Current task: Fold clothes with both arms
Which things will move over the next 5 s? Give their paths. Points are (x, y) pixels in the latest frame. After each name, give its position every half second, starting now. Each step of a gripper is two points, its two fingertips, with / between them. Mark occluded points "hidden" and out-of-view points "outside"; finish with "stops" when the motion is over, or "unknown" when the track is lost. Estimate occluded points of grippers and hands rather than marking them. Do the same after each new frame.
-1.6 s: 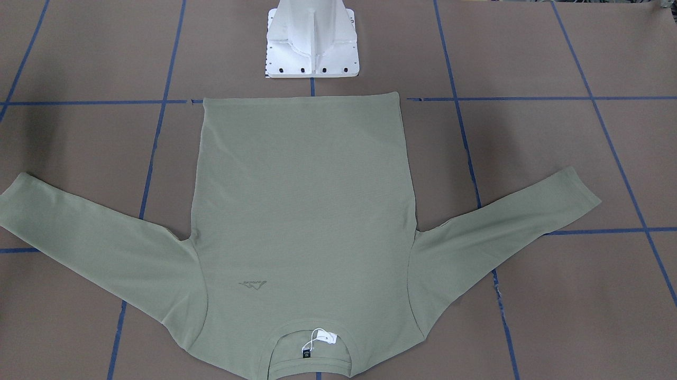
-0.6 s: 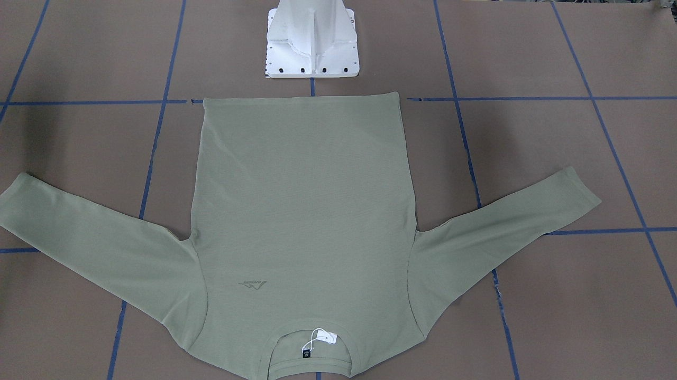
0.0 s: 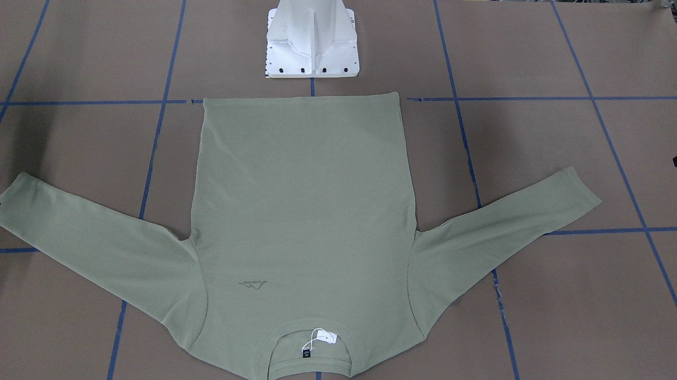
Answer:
green long-sleeve shirt: (300, 241) (300, 241) (300, 241) (300, 241) (300, 241) (307, 241) (314, 241) (320, 241) (326, 240) stops
robot's right gripper: outside (4, 212)/outside (2, 211)/outside outside outside (17, 202)/(16, 202) (124, 205)/(123, 205) (281, 201)/(280, 201) (388, 207)/(387, 206) (411, 205)/(409, 205) (420, 211)/(419, 211)

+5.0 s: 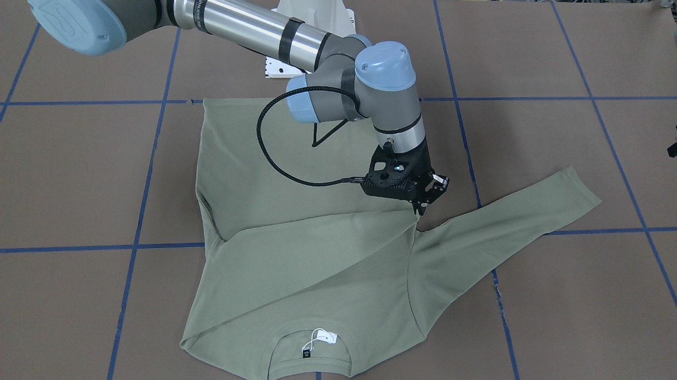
robot's left gripper: outside/(671, 154) outside/(670, 154) outside/(657, 163) (661, 194)/(627, 189) (634, 194)/(604, 191) (617, 196)/(589, 192) (607, 198)/(583, 195) (602, 198)/(582, 195) (595, 198)/(586, 197) (580, 194)/(579, 194) (533, 175)/(533, 175)
robot's right gripper: (421, 212)/(420, 212) (430, 220)/(420, 219) (450, 211)/(408, 207) (355, 219)/(315, 211) (261, 222)/(225, 215) (243, 224)/(208, 216) (240, 224)/(205, 216) (240, 224)/(205, 216) (227, 222)/(192, 215) (209, 222)/(174, 215) (147, 215)/(111, 211)

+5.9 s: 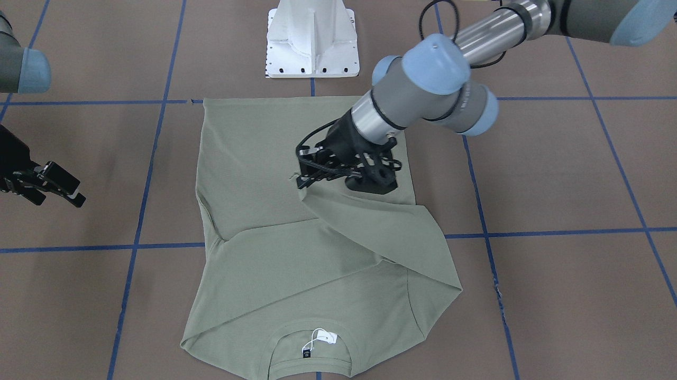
robot's left gripper: (301, 186)/(300, 186) (230, 224)/(229, 224) (215, 234)/(214, 234) (218, 227)/(201, 227) (247, 217)/(217, 216) (320, 170)/(296, 166) (350, 147)/(327, 143) (355, 140)/(331, 134) stops
robot's right gripper: (82, 204)/(45, 202) (81, 201)/(45, 200) (81, 200)/(44, 198) (81, 201)/(44, 199) (99, 202)/(63, 199) (161, 178)/(129, 171) (215, 129)/(188, 122) (223, 112)/(198, 104) (220, 109)/(196, 99) stops

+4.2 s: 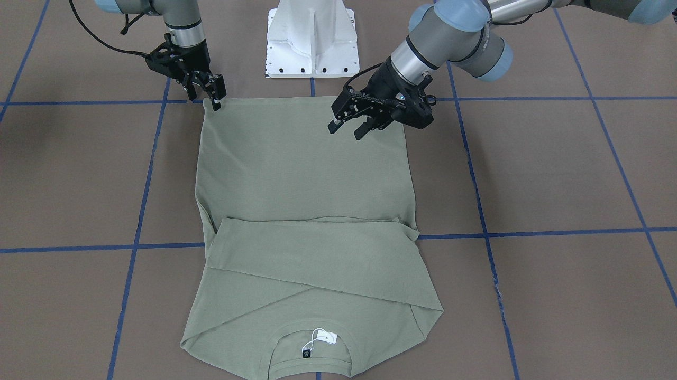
robot's left gripper: (354, 138)/(330, 132) (354, 139)/(330, 132) (355, 139)/(330, 133) (355, 140)/(331, 133) (355, 139)/(330, 133) (355, 138)/(330, 131) (370, 125)/(347, 122) (397, 100)/(376, 105) (405, 92)/(386, 98) (403, 92)/(387, 98) (399, 95)/(390, 99)
robot's right gripper: (217, 109)/(195, 100) (214, 108)/(194, 99) (217, 107)/(199, 99) (216, 107)/(200, 100) (212, 106)/(204, 102) (211, 98)/(210, 97) (213, 91)/(212, 91) stops

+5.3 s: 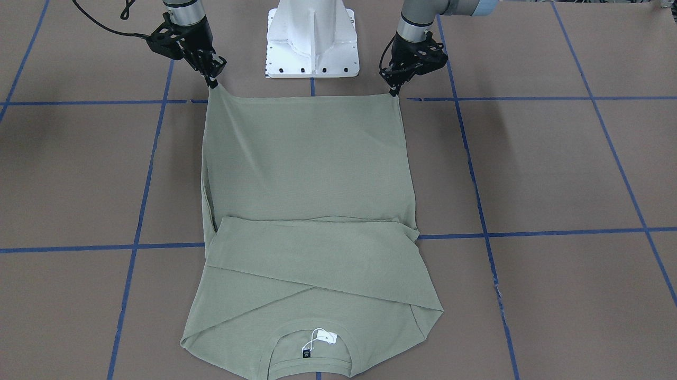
green long-sleeve shirt: (309, 240) (310, 231) (310, 199) (310, 208) (310, 218) (310, 227) (310, 236) (310, 240) stops
robot's left gripper: (392, 96)/(392, 96) (391, 83)/(391, 83) (387, 41)/(386, 42) (389, 32)/(389, 32) (397, 84)/(397, 85) (419, 169)/(419, 169) (429, 233)/(428, 233) (430, 263)/(429, 263) (438, 272)/(437, 273) (442, 274)/(442, 274) (447, 272)/(437, 275)
robot's right gripper: (214, 87)/(213, 86) (220, 76)/(220, 76) (228, 43)/(227, 43) (213, 47)/(212, 47) (208, 94)/(207, 93) (188, 172)/(187, 172) (181, 243)/(179, 242) (181, 274)/(180, 274) (181, 282)/(180, 282) (187, 286)/(185, 285) (197, 290)/(184, 283)

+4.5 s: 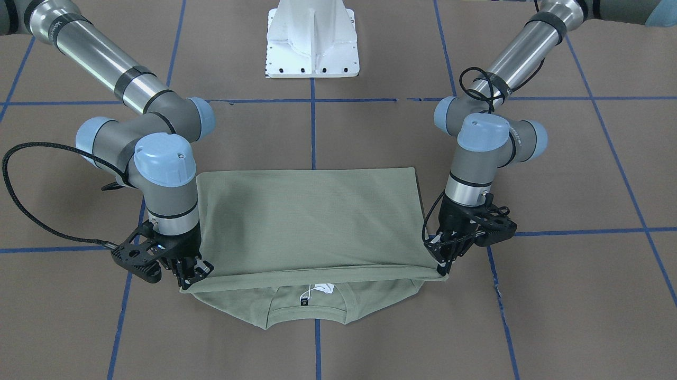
robot's left gripper: (442, 274)/(442, 274) (447, 272)/(437, 275) (446, 264)/(434, 266) (445, 256)/(432, 258) (444, 254)/(431, 256) (446, 253)/(433, 255) (452, 250)/(439, 252) (454, 249)/(441, 251) stops
robot's right gripper: (187, 285)/(185, 285) (196, 290)/(184, 283) (208, 237)/(187, 227) (209, 187)/(191, 176) (209, 178)/(192, 166) (209, 177)/(196, 168) (205, 173)/(205, 173) (205, 172)/(205, 172) (210, 177)/(196, 167) stops

